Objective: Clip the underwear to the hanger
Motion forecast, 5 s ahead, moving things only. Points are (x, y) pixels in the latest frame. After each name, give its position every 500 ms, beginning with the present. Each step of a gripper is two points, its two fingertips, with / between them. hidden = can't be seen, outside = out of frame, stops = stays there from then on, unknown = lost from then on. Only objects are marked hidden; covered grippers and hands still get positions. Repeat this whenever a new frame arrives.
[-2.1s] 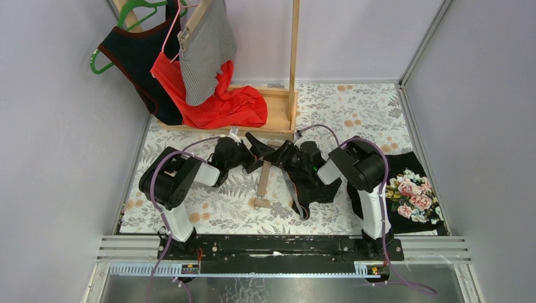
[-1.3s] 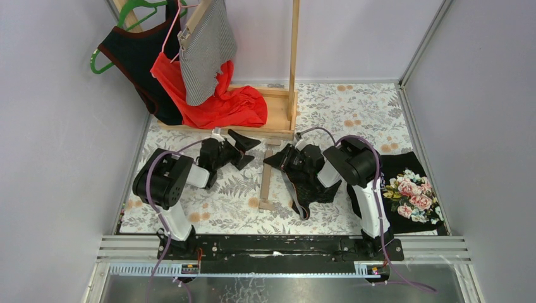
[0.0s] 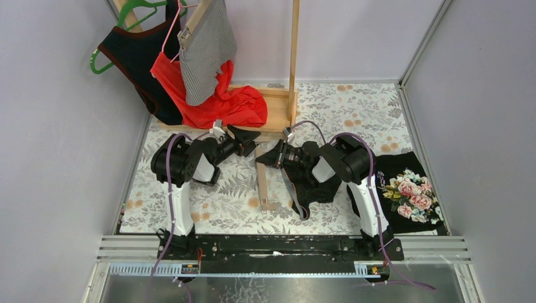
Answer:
robot's left gripper: (258, 140)/(259, 132) (259, 140)/(260, 134) (261, 139)/(261, 136) (261, 138)/(262, 136) (260, 139)/(260, 137) (260, 136)/(260, 134) (261, 135)/(261, 133) (261, 135)/(261, 133) (262, 134)/(262, 132) (262, 134)/(262, 132) (268, 132)/(268, 130)
robot's right gripper: (256, 160)/(256, 161) (255, 160)/(255, 161) (254, 160)/(255, 161) (254, 159)/(255, 161) (262, 159)/(263, 162) (267, 153)/(268, 155) (268, 155)/(270, 157) (269, 149)/(275, 149) (268, 152)/(274, 153) (265, 156)/(271, 157) (259, 159)/(261, 160)

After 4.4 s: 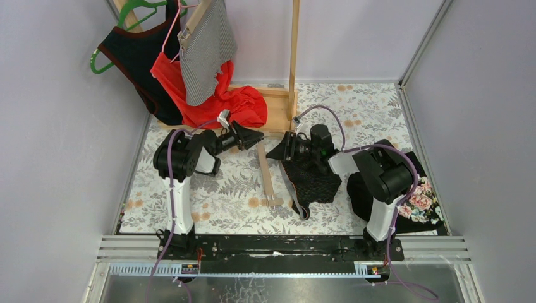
wooden clip hanger: (265, 172) (270, 171) (270, 171) (269, 171) (269, 171) (267, 170) (266, 170) (261, 172) (257, 174) stops
robot's right gripper: (266, 156)/(272, 157) (259, 160)/(262, 161) (259, 158)/(260, 159) (259, 158)/(260, 158) (260, 158)/(260, 159) (259, 157)/(260, 158) (259, 157)/(261, 159) (274, 151)/(276, 153) (277, 131)/(288, 125) (292, 156)/(302, 152) (296, 188)/(307, 184)

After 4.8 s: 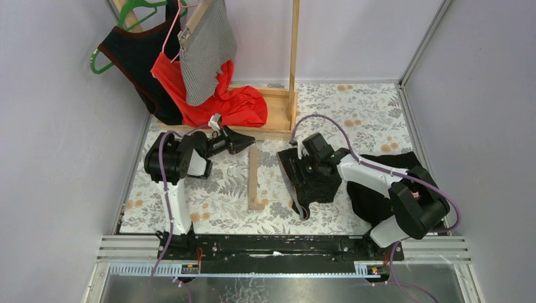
robot's right gripper: (292, 184)/(303, 179) (293, 187)/(304, 182) (292, 193)/(302, 189) (292, 189)/(294, 189) (280, 194)/(294, 187) (278, 151)/(285, 144) (277, 149)/(282, 141) (276, 151)/(281, 144) (277, 154)/(282, 146) (276, 154)/(281, 147) (277, 153)/(279, 151)

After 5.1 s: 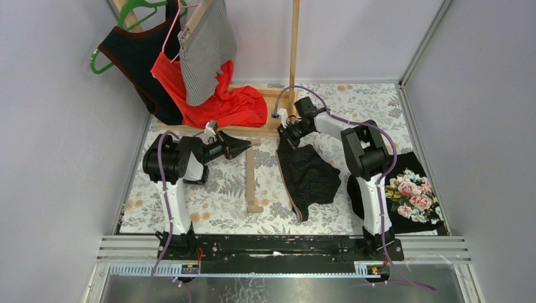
wooden clip hanger: (250, 176) (252, 174) (253, 172) (254, 166) (254, 165) (253, 164) (253, 164) (253, 165) (254, 167) stops
black striped underwear: (307, 177) (302, 177) (292, 167) stops
robot's left gripper: (250, 142)/(250, 142) (250, 140)/(250, 140) (249, 137)/(249, 137) (248, 129)/(248, 129) (250, 129)/(250, 128) (250, 128)/(250, 128) (250, 127)/(250, 127) (252, 129)/(252, 129) (254, 130)/(254, 129) (254, 131)/(254, 130) (259, 134)/(259, 134)
robot's right gripper: (278, 153)/(278, 152) (268, 157)/(268, 157) (261, 138)/(261, 138) (262, 134)/(262, 134) (259, 135)/(259, 135) (264, 134)/(264, 134) (264, 132)/(264, 132) (263, 133)/(263, 133) (264, 133)/(264, 133) (267, 130)/(267, 130) (267, 128)/(267, 128)

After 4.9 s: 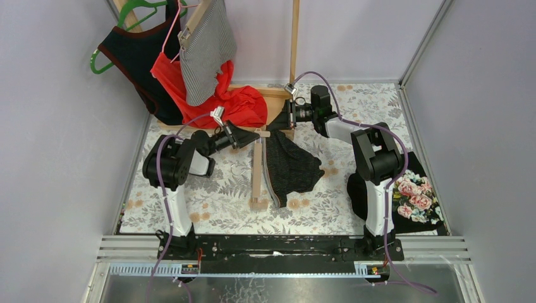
black striped underwear: (291, 164) (291, 164) (291, 164) (291, 164) (291, 164) (291, 164) (291, 165) (290, 166) (286, 166) (281, 164) (279, 164)
robot's left gripper: (259, 134)/(259, 134) (259, 134)/(259, 134) (262, 135)/(262, 135) (261, 134)/(261, 133) (261, 133)/(261, 133) (260, 133)/(261, 130) (260, 134)/(261, 130) (260, 142)/(260, 137) (247, 145)/(247, 137) (240, 142)/(242, 133) (241, 142)/(243, 132)
robot's right gripper: (267, 128)/(267, 128) (267, 128)/(267, 128) (267, 128)/(267, 128) (268, 127)/(268, 127) (267, 127)/(267, 127) (267, 126)/(267, 126) (267, 125)/(268, 127) (275, 125)/(279, 126) (282, 134)/(292, 132) (263, 172)/(273, 165) (251, 188)/(262, 182)

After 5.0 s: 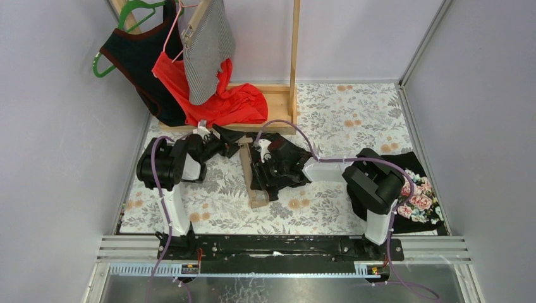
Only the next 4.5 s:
wooden clip hanger: (248, 172) (247, 170) (246, 169) (246, 169) (247, 169) (261, 158) (267, 142) (265, 134) (264, 129) (265, 128)
black striped underwear: (279, 164) (279, 162) (280, 162) (280, 162) (280, 162) (288, 159) (291, 149) (290, 142) (289, 137) (290, 136)
robot's left gripper: (242, 141)/(243, 132) (246, 137)/(246, 128) (247, 136)/(247, 127) (248, 136)/(248, 127) (249, 137)/(249, 129) (244, 135)/(243, 127) (239, 143)/(239, 135) (241, 152)/(243, 145) (254, 160)/(256, 154) (255, 159)/(256, 154)
robot's right gripper: (250, 188)/(260, 182) (241, 187)/(248, 183) (243, 183)/(247, 182) (241, 183)/(244, 183) (241, 181)/(241, 181) (254, 170)/(255, 170) (258, 148)/(259, 148) (256, 140)/(257, 141) (256, 136)/(257, 137) (259, 135)/(259, 136)

